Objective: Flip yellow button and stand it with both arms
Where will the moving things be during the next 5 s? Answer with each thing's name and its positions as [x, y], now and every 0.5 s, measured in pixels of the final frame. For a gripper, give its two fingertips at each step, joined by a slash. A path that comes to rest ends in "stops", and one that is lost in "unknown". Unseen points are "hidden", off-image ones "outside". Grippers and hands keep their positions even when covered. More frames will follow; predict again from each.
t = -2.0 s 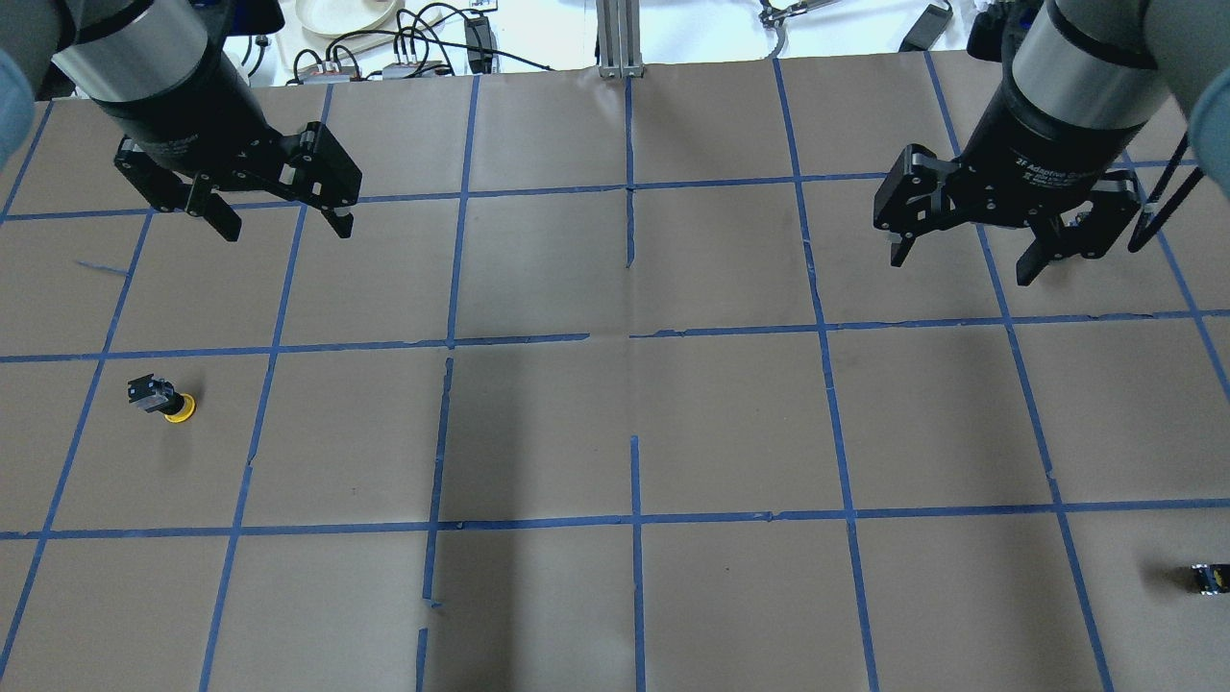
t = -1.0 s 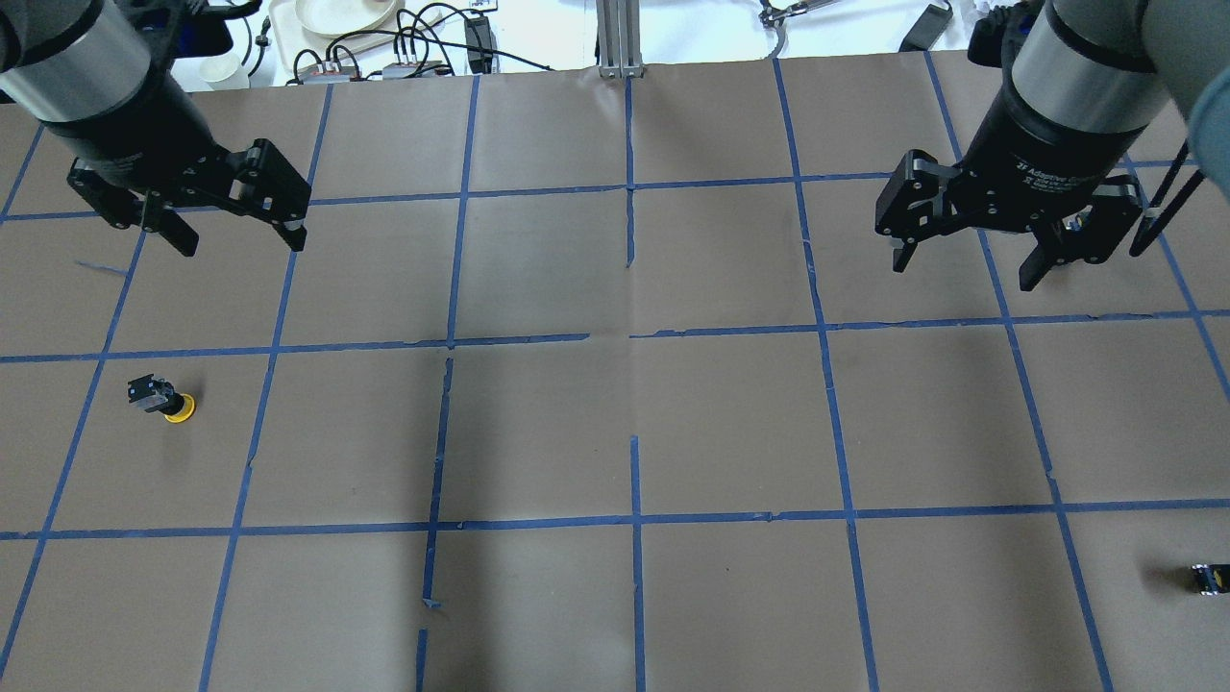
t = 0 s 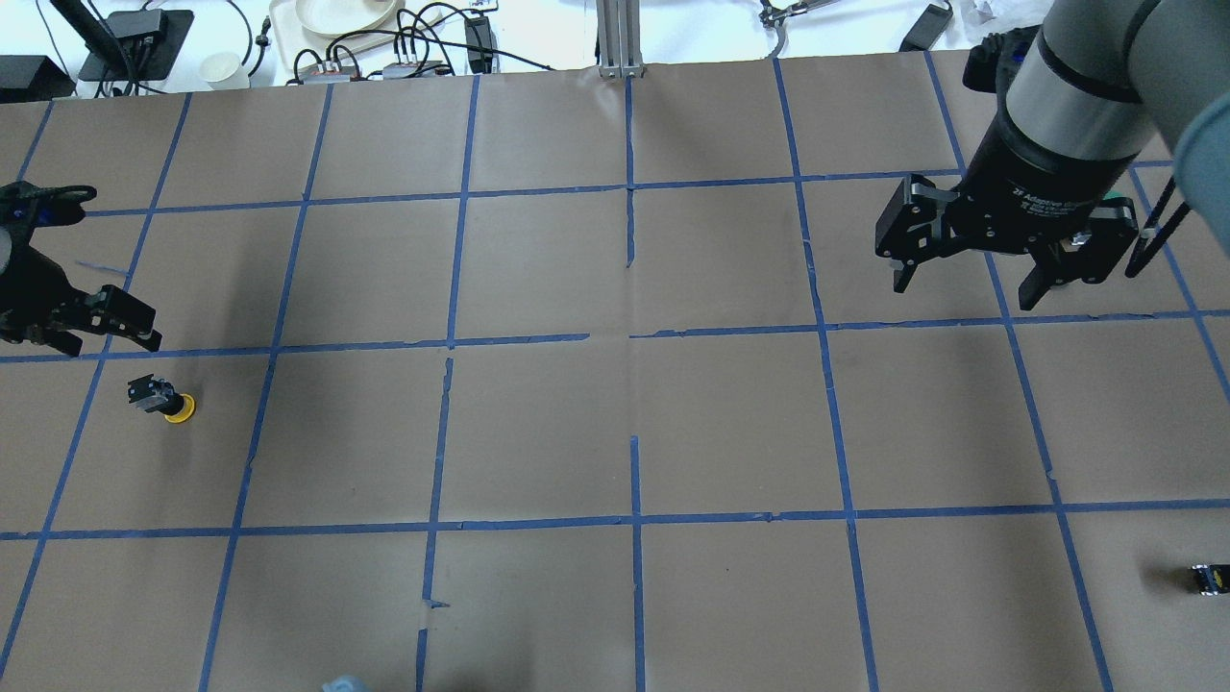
yellow push button: [161, 398] [161, 398] [161, 398] [161, 398] [161, 398] [161, 398] [161, 398] [191, 397] [304, 364] [462, 306] [625, 236]
robot's left gripper: [76, 340]/[152, 335] [92, 366]/[162, 358] [113, 374]/[180, 362] [125, 381]/[185, 369] [126, 385]/[185, 373] [122, 391]/[177, 379] [136, 390]/[168, 382] [159, 388]/[186, 381] [277, 361]/[299, 353] [484, 311]/[497, 295] [618, 233]/[621, 206]
robot's right gripper: [903, 285]/[1018, 301] [903, 287]/[1018, 303] [902, 288]/[1018, 304] [903, 290]/[1019, 306] [903, 290]/[1019, 306] [901, 286]/[1016, 303] [900, 284]/[1015, 302] [899, 284]/[1014, 302] [896, 287]/[1010, 305] [886, 264]/[993, 294] [841, 173]/[909, 257]

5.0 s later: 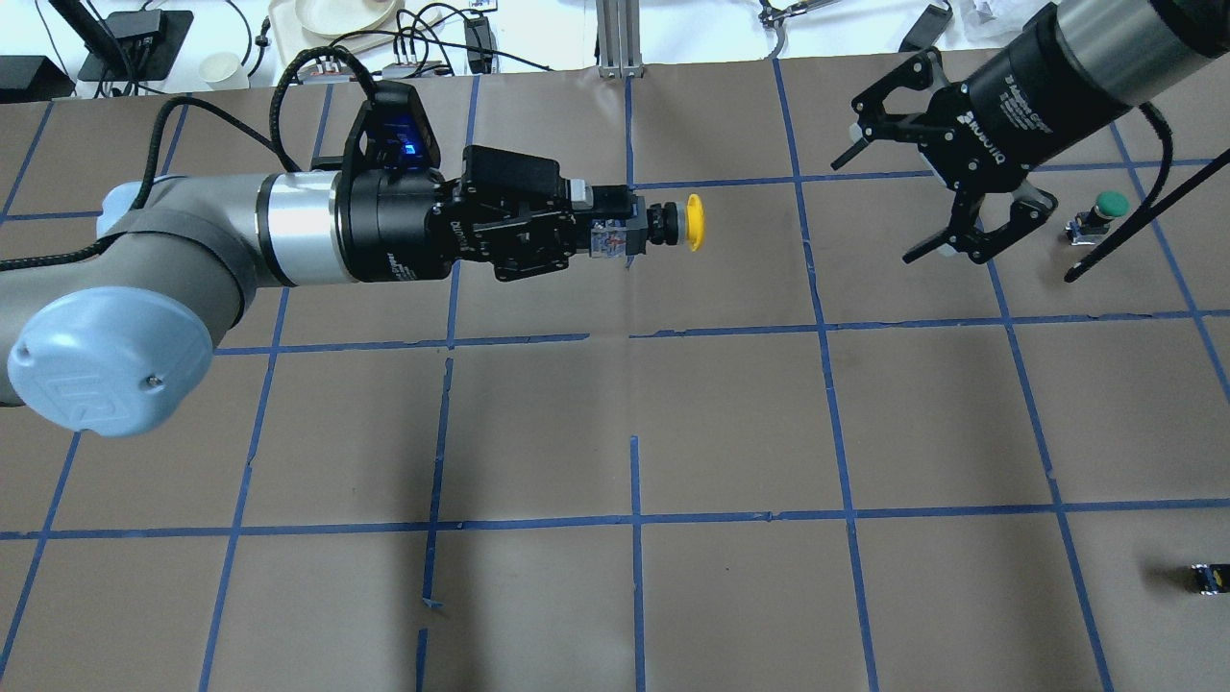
yellow push button: [640, 227] [679, 203] [680, 200] [680, 199] [680, 198] [680, 196] [680, 197] [681, 199] [708, 206] [768, 222] [950, 255]
robot's left gripper: [626, 229]/[629, 202] [663, 208]/[663, 180] [666, 204]/[665, 176] [666, 202]/[665, 174] [666, 201]/[665, 173] [666, 200]/[665, 172] [666, 200]/[665, 172] [666, 202]/[665, 172] [649, 214]/[646, 148] [620, 218]/[642, 149] [565, 238]/[613, 186]
robot's right gripper: [836, 166]/[901, 252] [792, 97]/[827, 207] [737, 99]/[766, 218] [708, 114]/[737, 234] [709, 130]/[738, 250] [709, 146]/[739, 266] [704, 174]/[723, 249] [707, 183]/[719, 238] [720, 179]/[734, 234] [838, 200]/[867, 240] [956, 225]/[995, 236]

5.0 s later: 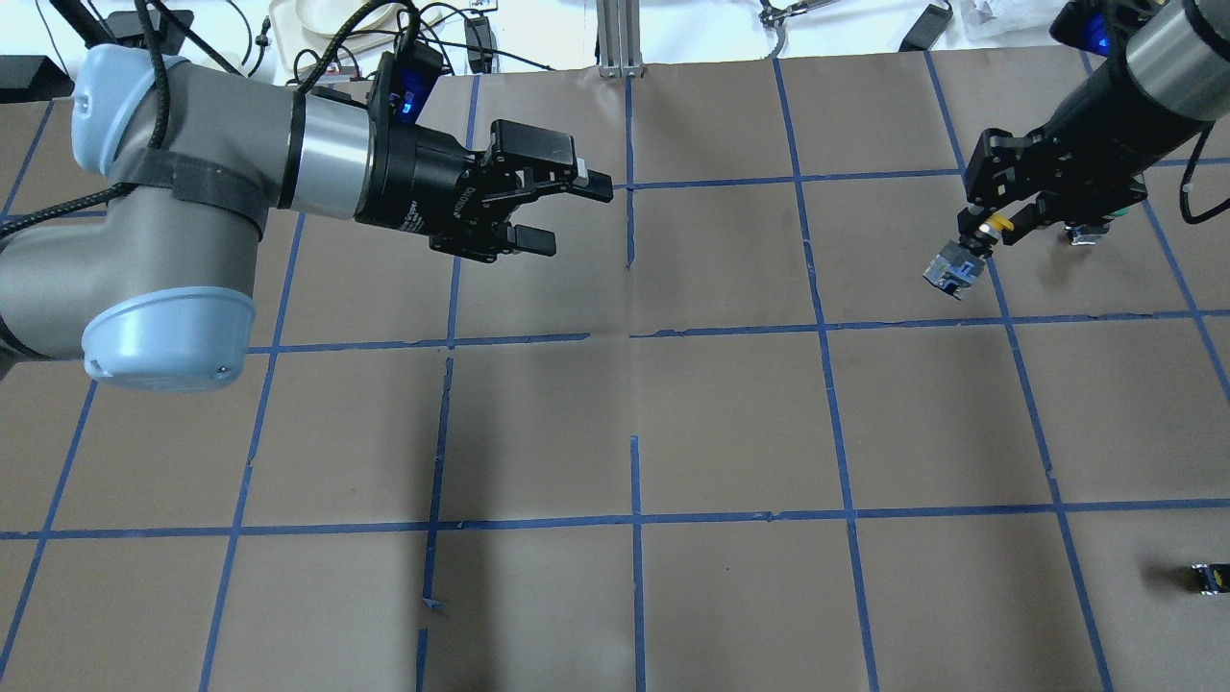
yellow push button: [965, 258] [1025, 283] [1096, 326] [1131, 336] [1158, 343] [1157, 350] [1151, 359] [1145, 367] stops
robot's left gripper: [559, 240]/[609, 190] [442, 259]/[517, 227] [284, 244]/[384, 226] [242, 247]/[348, 232] [267, 245]/[367, 226] [281, 248]/[377, 229] [266, 272]/[364, 261] [245, 275]/[348, 270] [245, 281]/[348, 277] stops
robot's right gripper: [963, 227]/[1001, 237] [1043, 275]/[1074, 265] [1103, 320]/[1124, 299] [1144, 341]/[1160, 315] [1164, 345]/[1180, 319] [1159, 348]/[1175, 322] [1153, 358]/[1168, 332] [1148, 373]/[1169, 335] [1180, 369]/[1224, 318] [1182, 312]/outside [1158, 219]/outside

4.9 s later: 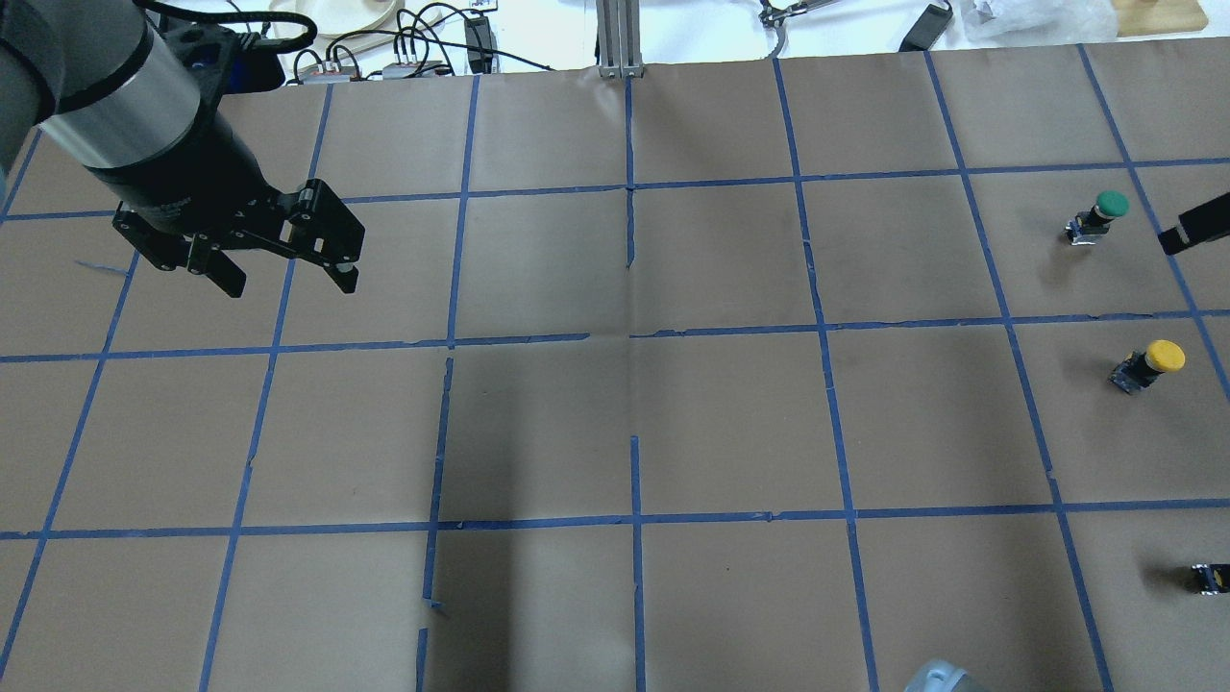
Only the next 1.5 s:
robot's right gripper: [1167, 234]/outside [1072, 204]/[1176, 209] [927, 230]/[1036, 248] [895, 241]/[1006, 257]

